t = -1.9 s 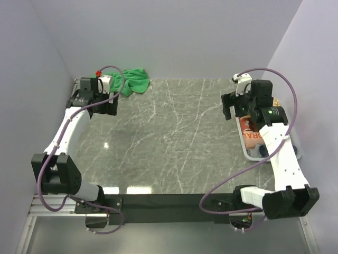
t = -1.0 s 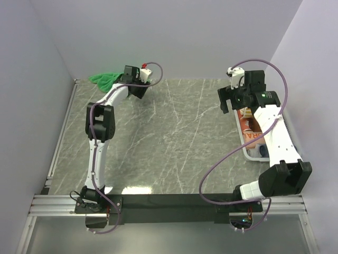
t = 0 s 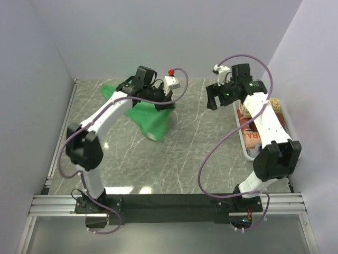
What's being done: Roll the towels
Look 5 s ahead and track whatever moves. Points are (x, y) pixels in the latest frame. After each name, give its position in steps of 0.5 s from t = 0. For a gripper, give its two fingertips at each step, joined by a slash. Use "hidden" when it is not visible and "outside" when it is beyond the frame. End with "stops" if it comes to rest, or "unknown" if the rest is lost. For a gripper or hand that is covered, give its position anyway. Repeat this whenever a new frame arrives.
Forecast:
green towel: (144, 111) (153, 128) (153, 129) (149, 134) (144, 141) (143, 142) stops
robot's left gripper: (173, 107)/(173, 107) (149, 105)/(152, 108) (129, 113)/(131, 113) (114, 139)/(114, 139) (107, 151)/(108, 151) (105, 150)/(105, 150) (101, 145)/(105, 145) (99, 120)/(104, 120) stops
robot's right gripper: (208, 107)/(221, 101) (192, 116)/(200, 111) (188, 142)/(194, 138) (187, 144)/(192, 140) (164, 150)/(168, 143) (175, 143)/(175, 143) (201, 128)/(206, 126) (203, 127)/(207, 126) (203, 130)/(208, 131) (202, 128)/(208, 129) (204, 130)/(204, 130)

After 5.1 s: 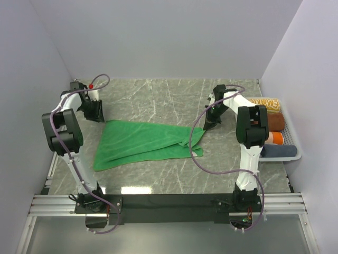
green towel: (142, 142) (142, 142) (142, 142) (145, 138) (160, 118) (163, 118) (162, 123) (156, 134) (156, 128) stops
robot's left gripper: (100, 121)/(104, 121) (107, 120)/(111, 121) (107, 119)/(109, 120) (112, 120)/(112, 120) (98, 86)/(98, 86) (89, 88)/(89, 88) (89, 96)/(89, 96) (101, 112)/(101, 112) (105, 106)/(105, 106) (96, 102)/(103, 102) (103, 138)/(106, 138)
robot's right gripper: (204, 130)/(204, 130) (204, 130)/(204, 130) (204, 128)/(204, 128) (204, 122)/(204, 122) (215, 86)/(215, 86) (225, 95)/(225, 95) (225, 104)/(225, 104) (209, 113)/(209, 113) (207, 103)/(208, 103) (208, 102)/(214, 102) (200, 139)/(201, 139)

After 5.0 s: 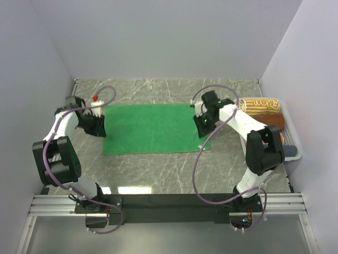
green towel: (156, 129) (156, 129) (155, 130) (154, 133) (155, 137) stops
robot's left gripper: (103, 134)/(106, 135) (105, 150)/(106, 150) (104, 152)/(104, 152) (98, 156)/(98, 156) (93, 149)/(99, 150) (93, 110)/(99, 111) (96, 106)/(102, 106) (102, 108)/(109, 109) (104, 109)/(110, 110) (107, 111)/(109, 112) (108, 109)/(108, 109)
robot's right gripper: (200, 137)/(202, 136) (206, 146)/(206, 146) (209, 150)/(209, 150) (210, 156)/(210, 156) (204, 158)/(210, 154) (204, 110)/(210, 107) (203, 112)/(207, 110) (203, 115)/(206, 113) (203, 114)/(205, 113) stops

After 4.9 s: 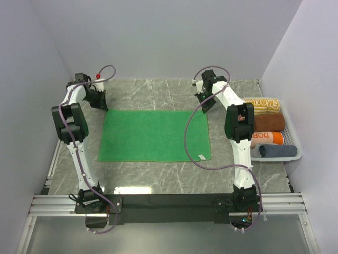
green towel: (155, 137) (155, 138) (154, 143) (155, 146) stops
robot's left gripper: (108, 110)/(108, 110) (103, 111)/(103, 111) (95, 131)/(95, 131) (99, 144)/(99, 144) (95, 139)/(95, 139) (95, 151)/(95, 151) (96, 151)/(96, 151) (96, 152)/(96, 152) (96, 157)/(98, 158) (99, 153)/(103, 158) (116, 151)/(120, 160)
robot's right gripper: (204, 112)/(204, 112) (206, 110)/(206, 110) (211, 129)/(211, 129) (211, 139)/(211, 139) (212, 140)/(212, 140) (210, 152)/(210, 152) (210, 150)/(210, 150) (212, 148)/(212, 148) (213, 152)/(214, 151) (210, 144)/(212, 142) (201, 147)/(203, 145)

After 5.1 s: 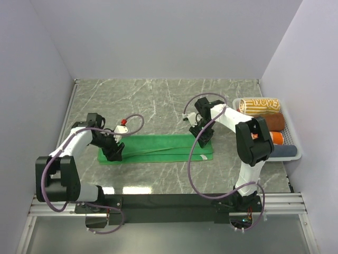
green towel: (156, 149) (156, 149) (155, 149) (154, 151) (154, 151) (155, 149) (159, 136) stops
robot's left gripper: (118, 151)/(122, 159) (126, 151)/(128, 157) (129, 151)/(130, 153) (128, 161)/(128, 161) (124, 159)/(126, 164) (118, 152)/(122, 154) (121, 138)/(125, 139) (118, 134)/(124, 137) (118, 137)/(124, 140) stops
robot's right gripper: (201, 147)/(203, 145) (202, 148)/(202, 148) (202, 148)/(202, 148) (205, 152)/(205, 152) (205, 157)/(208, 153) (204, 149)/(207, 148) (206, 130)/(211, 128) (209, 134)/(217, 133) (211, 135)/(217, 134) (209, 131)/(215, 131) (212, 132)/(212, 132)

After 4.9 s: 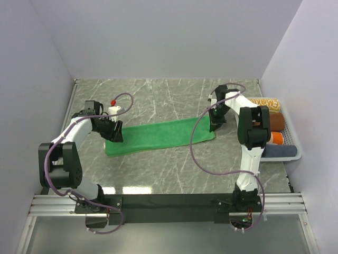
green towel: (160, 135) (167, 134) (160, 136) (156, 137) stops
robot's left gripper: (116, 137)/(123, 141) (110, 136)/(121, 140) (108, 135)/(119, 138) (103, 134)/(116, 136) stops
robot's right gripper: (211, 132)/(211, 132) (215, 123)/(215, 123) (184, 130)/(184, 130) (165, 132)/(165, 132) (159, 135)/(159, 135) (155, 135)/(157, 135) (165, 123)/(165, 123) (165, 131)/(165, 131) (149, 124)/(154, 123) (160, 129)/(160, 129) (156, 129)/(156, 129)

